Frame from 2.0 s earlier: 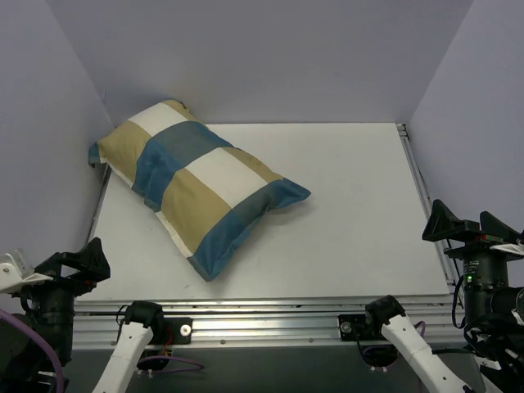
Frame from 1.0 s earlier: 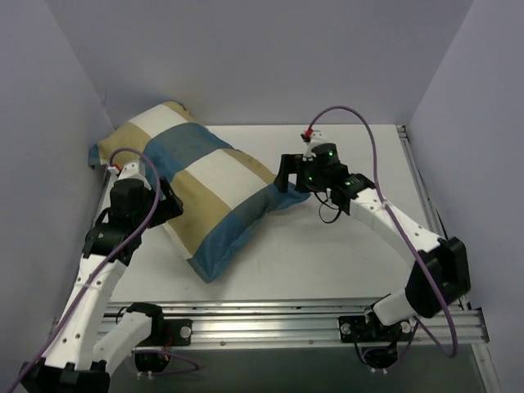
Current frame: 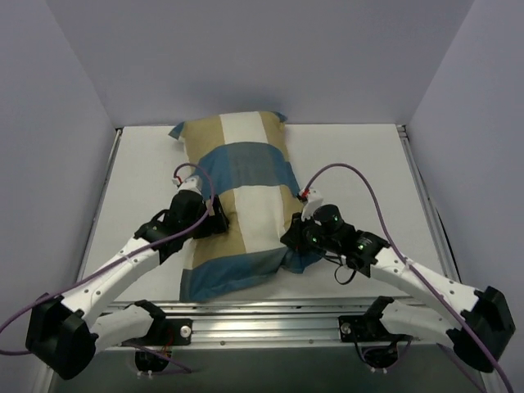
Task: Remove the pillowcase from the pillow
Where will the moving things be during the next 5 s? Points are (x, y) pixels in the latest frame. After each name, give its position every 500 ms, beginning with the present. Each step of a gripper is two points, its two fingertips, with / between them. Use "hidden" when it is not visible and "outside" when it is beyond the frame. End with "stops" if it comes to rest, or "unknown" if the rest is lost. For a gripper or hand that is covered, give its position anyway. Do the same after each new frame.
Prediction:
blue, tan and white checked pillowcase: (241, 205) (254, 208) (254, 207) (264, 195) (299, 185) (281, 215) (261, 231) (260, 232) (246, 227) (244, 214) (245, 214)
robot's left gripper: (203, 226)/(228, 221) (202, 210)/(230, 206) (209, 200)/(234, 196) (223, 205)/(247, 200) (257, 202)/(280, 198) (205, 231)/(228, 223) (198, 202)/(224, 196) (205, 146)/(230, 143) (172, 193)/(194, 181) (166, 196)/(192, 188) (236, 193)/(263, 197)
robot's right gripper: (281, 239)/(281, 239) (284, 208)/(308, 204) (282, 185)/(305, 189) (286, 185)/(286, 185) (272, 164)/(272, 164) (231, 206)/(247, 195) (269, 206)/(295, 197) (288, 244)/(314, 238) (289, 218)/(312, 217) (277, 171)/(301, 169) (301, 180)/(327, 180)

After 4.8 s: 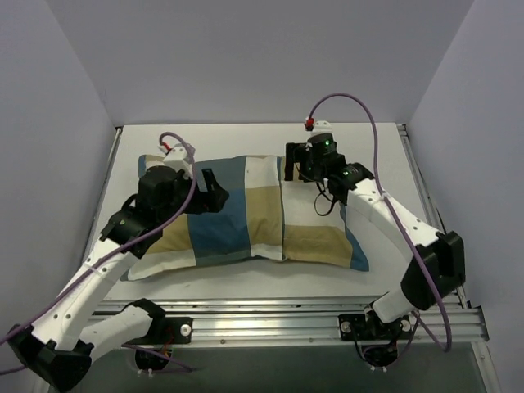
robot's left gripper: (200, 194)/(227, 194) (256, 188)/(284, 194) (262, 186)/(290, 193) (239, 190)/(266, 193) (223, 195)/(249, 195) (223, 200)/(241, 200) (219, 204)/(236, 203) (225, 204)/(239, 203) (230, 204)/(240, 203) stops
robot's right gripper: (286, 170)/(311, 168) (305, 201)/(329, 202) (308, 202)/(330, 205) (308, 202)/(329, 205) (307, 202)/(328, 206) (303, 202)/(325, 204) (271, 204)/(297, 199) (268, 198)/(296, 194) (251, 200)/(277, 195) (284, 201)/(290, 201) (310, 203)/(315, 204)

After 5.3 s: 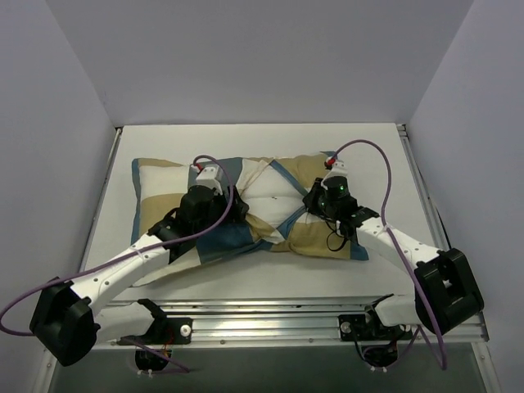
blue, tan and white checked pillowcase: (240, 212) (233, 213) (229, 214) (228, 214) (228, 214) (228, 214) (228, 214) (228, 215) (229, 217) (222, 224) (219, 224)
white pillow: (242, 209) (235, 210) (232, 211) (230, 211) (230, 211) (230, 211) (230, 212) (230, 212) (231, 214) (224, 221) (221, 223)
robot's left gripper: (227, 206)/(248, 206) (265, 179)/(289, 197) (270, 189)/(288, 210) (268, 190)/(284, 208) (267, 188)/(284, 205) (267, 187)/(284, 203) (276, 200)/(279, 202) (277, 200)/(277, 200) (272, 201)/(272, 201) (241, 204)/(241, 204) (249, 207)/(260, 211)
robot's right gripper: (303, 200)/(303, 200) (294, 195)/(294, 195) (292, 196)/(292, 196) (291, 197)/(291, 197) (290, 197)/(290, 197) (289, 197)/(290, 197) (290, 199)/(293, 199) (287, 208)/(298, 208) (315, 207)/(316, 207) (309, 212)/(309, 212) (303, 214)/(303, 214)

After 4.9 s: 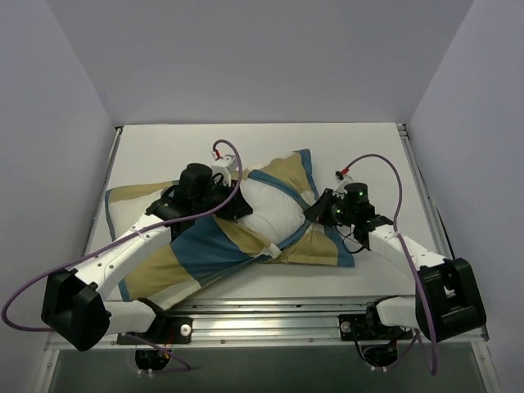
blue, tan and white checked pillowcase: (219, 224) (218, 223) (217, 222) (217, 221) (220, 222) (222, 223) (220, 229) (218, 234) (216, 239) (217, 236) (218, 232)
white pillow: (221, 223) (220, 221) (220, 220) (220, 220) (223, 220) (225, 220) (222, 226) (219, 231) (217, 237) (216, 234) (215, 231)
robot's left gripper: (247, 209)/(252, 210) (275, 176)/(294, 198) (283, 191)/(297, 215) (291, 206)/(291, 207) (281, 194)/(281, 194) (269, 189)/(270, 189) (267, 192)/(267, 192) (268, 210)/(268, 211) (271, 218)/(272, 218) (265, 222)/(266, 223) (253, 230)/(253, 231)
robot's right gripper: (304, 214)/(304, 214) (301, 202)/(301, 202) (300, 202)/(300, 202) (301, 202)/(301, 202) (307, 203)/(307, 203) (312, 210)/(312, 210) (311, 213)/(311, 213) (306, 191)/(322, 191) (278, 198)/(295, 194) (297, 188)/(297, 188) (303, 189)/(303, 189)

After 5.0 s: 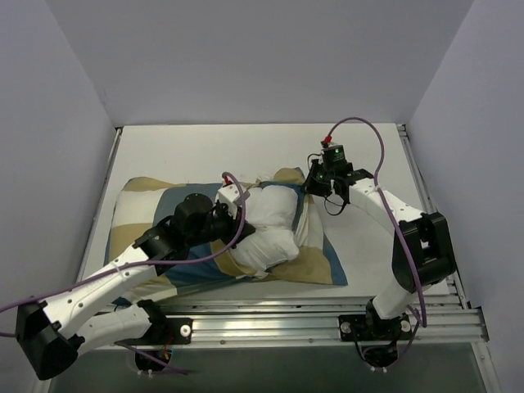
blue, tan and white checked pillowcase: (218, 233) (225, 221) (231, 216) (231, 214) (248, 201) (248, 201) (248, 201) (248, 200) (248, 200) (253, 200) (272, 208)
white pillow: (215, 232) (226, 219) (240, 215) (240, 213) (253, 206) (253, 206) (253, 206) (253, 206) (254, 205) (259, 206) (280, 214)
robot's left gripper: (254, 230)/(254, 230) (253, 232)/(255, 234) (238, 201)/(265, 207) (207, 211)/(232, 206) (222, 189)/(247, 189) (217, 241)/(238, 242) (228, 244)/(241, 244) (228, 246)/(244, 246) (227, 251)/(244, 251) (238, 228)/(238, 228) (236, 202)/(236, 202)
robot's right gripper: (303, 188)/(303, 188) (317, 197)/(318, 198) (328, 170)/(349, 177) (278, 217)/(299, 214) (276, 222)/(300, 217) (271, 229)/(298, 219) (250, 244)/(278, 228) (255, 246)/(275, 235) (268, 234)/(269, 234) (274, 232)/(274, 232) (284, 243)/(284, 242)

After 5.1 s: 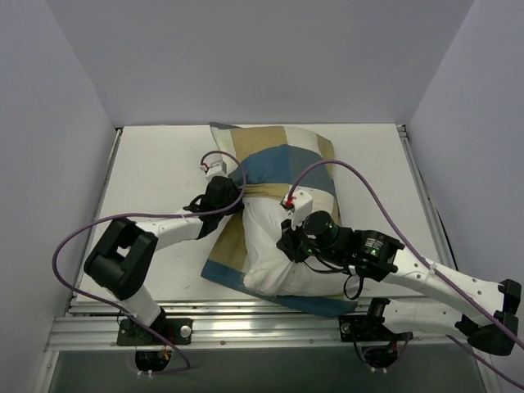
blue, tan and white checked pillowcase: (277, 210) (272, 205) (275, 205) (274, 199) (272, 190) (272, 190) (273, 189) (274, 185) (283, 187) (298, 193) (301, 200)
white pillow: (286, 216) (269, 215) (267, 214) (265, 205) (261, 194) (261, 194) (261, 194) (258, 194) (255, 203) (253, 218) (256, 227)
robot's left gripper: (240, 198)/(244, 197) (180, 176)/(205, 165) (217, 220)/(241, 216) (206, 185)/(231, 181) (241, 212)/(267, 227) (238, 221)/(265, 233) (246, 230)/(259, 235) (241, 230)/(241, 230) (218, 219)/(218, 219) (212, 239)/(232, 245) (221, 203)/(249, 211)
robot's right gripper: (279, 245)/(279, 245) (223, 240)/(238, 230) (296, 194)/(320, 194) (273, 236)/(291, 233) (276, 213)/(294, 211) (283, 226)/(301, 225) (275, 233)/(287, 233) (275, 228)/(275, 228) (321, 183)/(321, 183) (339, 183)/(341, 185) (332, 177)/(352, 184)

